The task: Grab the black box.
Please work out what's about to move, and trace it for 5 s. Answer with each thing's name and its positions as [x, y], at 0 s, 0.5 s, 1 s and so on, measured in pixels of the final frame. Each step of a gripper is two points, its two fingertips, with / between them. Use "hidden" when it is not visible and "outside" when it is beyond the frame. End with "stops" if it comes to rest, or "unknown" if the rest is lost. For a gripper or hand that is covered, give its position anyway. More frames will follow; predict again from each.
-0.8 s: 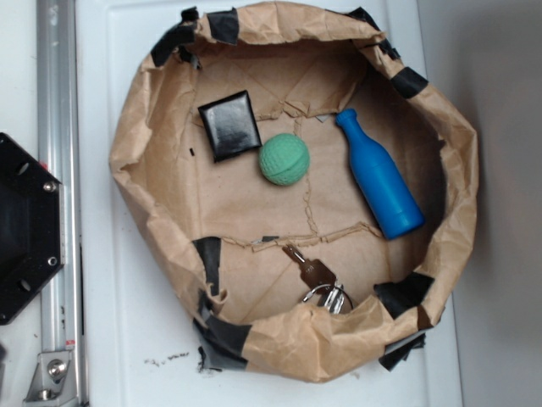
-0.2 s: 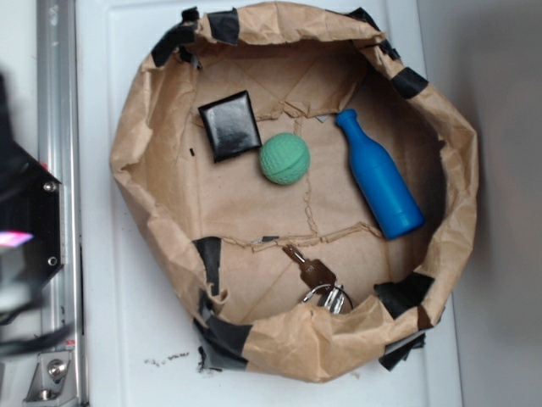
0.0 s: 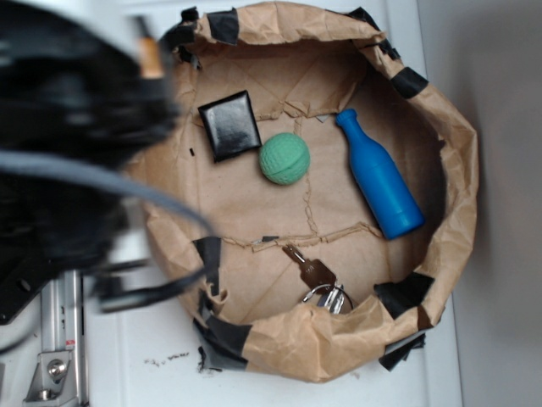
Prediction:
black box: [229, 125] hidden hidden hidden [229, 125] [234, 136] [242, 153] [251, 170] [263, 178] [272, 174] [259, 173]
green ball: [285, 159] [285, 159] [285, 159] [285, 159] [282, 156] [286, 161] [295, 172] [305, 193] [314, 190] [315, 157] [301, 149]
black robot gripper: [110, 191]/[106, 98] [246, 180]/[234, 95] [269, 176]/[254, 95] [254, 203]/[241, 119] [234, 179]/[222, 106] [238, 170]/[225, 102] [257, 181]/[242, 114] [260, 206]/[246, 134] [261, 218]/[248, 142] [258, 211]/[247, 133] [258, 208]/[245, 130]

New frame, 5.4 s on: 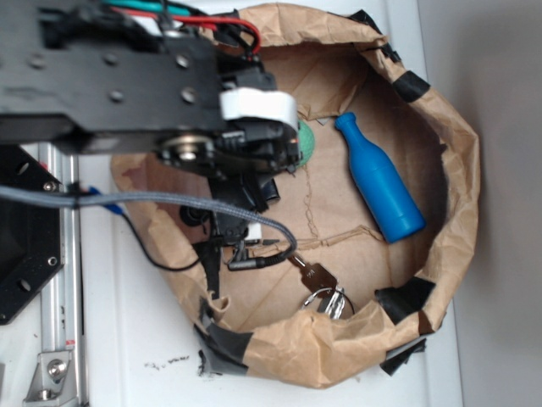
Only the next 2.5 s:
green ball: [289, 142] [289, 142] [289, 142] [298, 144] [308, 146] [317, 147]
black robot gripper: [258, 205]/[243, 127] [256, 202]/[240, 128] [263, 194]/[234, 133] [264, 194]/[240, 133] [266, 195]/[246, 133] [268, 195]/[252, 132]

